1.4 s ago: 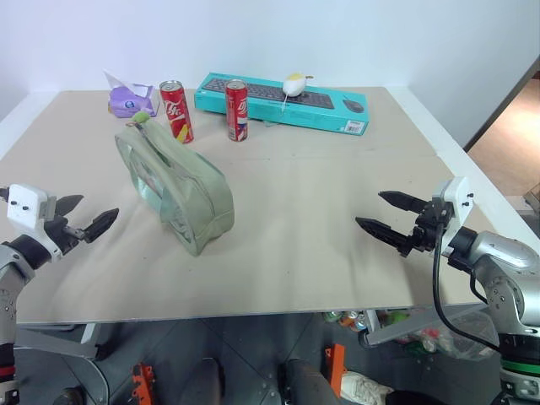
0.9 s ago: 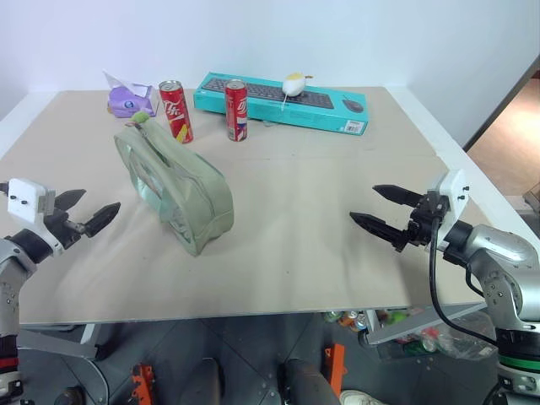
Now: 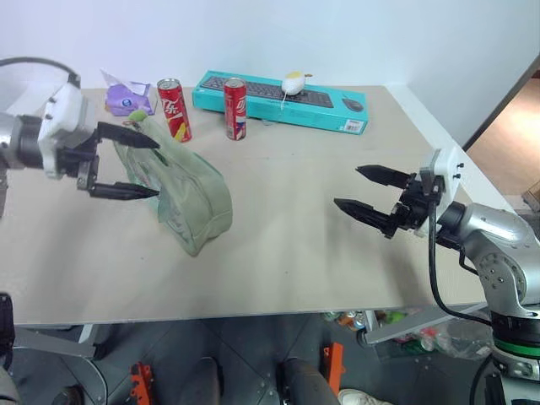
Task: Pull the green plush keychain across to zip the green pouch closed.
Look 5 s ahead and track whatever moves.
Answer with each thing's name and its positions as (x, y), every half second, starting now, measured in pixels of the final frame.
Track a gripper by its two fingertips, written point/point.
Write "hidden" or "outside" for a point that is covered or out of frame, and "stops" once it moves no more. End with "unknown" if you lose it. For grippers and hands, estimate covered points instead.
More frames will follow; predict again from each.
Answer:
green pouch with clear window: (176, 186) (183, 184) (189, 182) (209, 181) (247, 182) (258, 185) (253, 186) (254, 186) (253, 186) (254, 187) (269, 191)
green plush keychain: (140, 119) (139, 120) (137, 120) (137, 121) hidden (194, 138) hidden (194, 142) (192, 141) (192, 143) (203, 155)
left gripper: (160, 147)/(159, 193) (178, 159)/(180, 192) (196, 172)/(200, 191) (232, 178)/(236, 188) (283, 178)/(287, 188) (292, 146)/(298, 172) (243, 128)/(258, 164) (176, 170)/(210, 198) (190, 192)/(223, 214) (203, 196)/(233, 219) (229, 207)/(251, 239)
right gripper: (355, 169)/(333, 199) (357, 170)/(333, 200) (358, 171)/(333, 201) (358, 170)/(331, 200) (357, 166)/(330, 197) (354, 168)/(327, 198) (338, 163)/(315, 194) (324, 158)/(303, 188) (315, 169)/(296, 193) (314, 181)/(302, 191) (333, 182)/(323, 192)

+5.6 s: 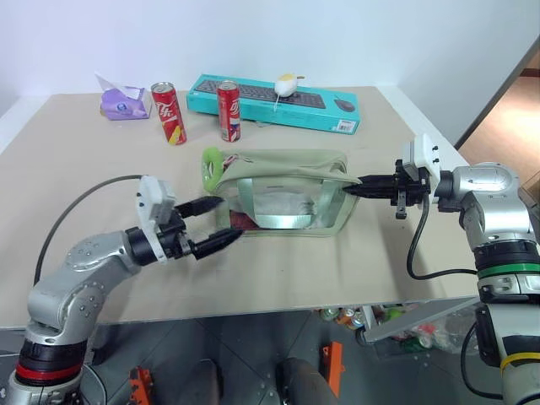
green plush keychain: (212, 170) (210, 170) (213, 170) (214, 165) (225, 126) (279, 143) (280, 155) (272, 152) (270, 151) stops
left gripper: (224, 199)/(243, 230) (177, 154)/(202, 167) (202, 164)/(214, 171) (210, 161)/(215, 165) (218, 116)/(222, 121) (278, 128)/(282, 135) (280, 139)/(285, 152) (261, 127)/(273, 159) (223, 167)/(243, 193) (228, 174)/(239, 184) (230, 178)/(237, 181)
right gripper: (351, 179)/(342, 189) (349, 177)/(340, 187) (352, 179)/(343, 189) (354, 179)/(345, 188) (355, 179)/(346, 189) (356, 179)/(347, 188) (357, 179)/(347, 189) (356, 178)/(347, 187) (356, 175)/(346, 185) (357, 175)/(345, 188) (349, 130)/(337, 168)

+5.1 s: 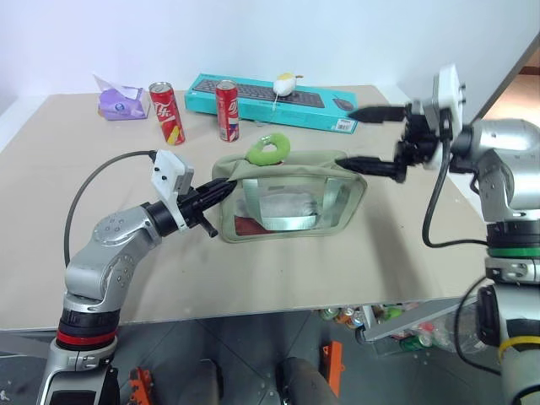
green plush keychain: (268, 149) (274, 152) (273, 155) (271, 155) (272, 149) (277, 136) (275, 145) (273, 148) (270, 150) (276, 143) (287, 127)
left gripper: (230, 178)/(237, 181) (235, 181)/(242, 184) (237, 180)/(244, 184) (237, 179)/(244, 183) (237, 179)/(245, 183) (242, 181)/(250, 185) stops
right gripper: (347, 115)/(334, 161) (274, 119)/(263, 159) (270, 143)/(260, 171) (272, 148)/(263, 161) (274, 142)/(264, 156) (281, 131)/(270, 145) (292, 117)/(281, 144) (278, 129)/(269, 151) (263, 141)/(258, 158) (266, 139)/(261, 148) (281, 118)/(274, 127)

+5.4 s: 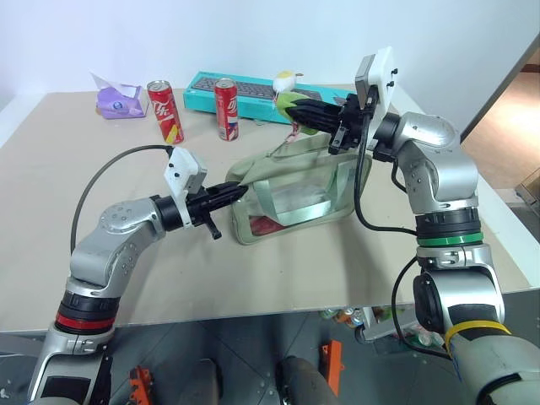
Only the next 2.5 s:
green pouch with clear window: (297, 189) (296, 190) (289, 186) (286, 176) (284, 181) (285, 182)
green plush keychain: (297, 113) (316, 100) (387, 111) (401, 153) (367, 197) (359, 210)
left gripper: (241, 182)/(248, 187) (234, 175)/(241, 179) (219, 164)/(227, 168) (223, 155)/(230, 158) (222, 159)/(229, 162) (220, 162)/(231, 169)
right gripper: (292, 101)/(284, 110) (311, 89)/(304, 96) (386, 98)/(376, 104) (398, 140)/(391, 144) (367, 183)/(359, 186) (364, 181)/(354, 190)

